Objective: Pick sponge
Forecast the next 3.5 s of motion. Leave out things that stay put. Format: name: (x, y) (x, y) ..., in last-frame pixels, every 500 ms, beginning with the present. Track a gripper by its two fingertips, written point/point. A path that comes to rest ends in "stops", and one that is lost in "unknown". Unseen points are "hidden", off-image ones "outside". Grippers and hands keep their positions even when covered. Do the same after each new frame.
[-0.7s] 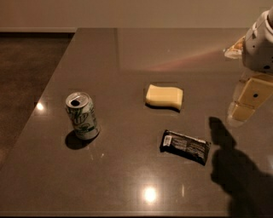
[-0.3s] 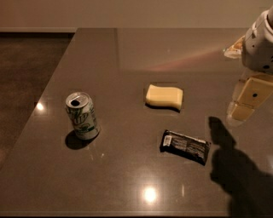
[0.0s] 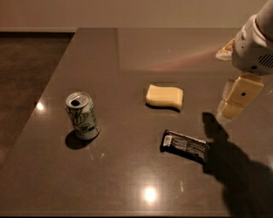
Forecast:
robot gripper with yellow fingers: (216, 56)/(222, 121) (201, 62)/(204, 121) (186, 68)/(188, 121) (174, 72)/(175, 119) (169, 84)/(170, 109) (167, 91)/(168, 96) (166, 76)/(168, 79) (164, 67)/(166, 70)

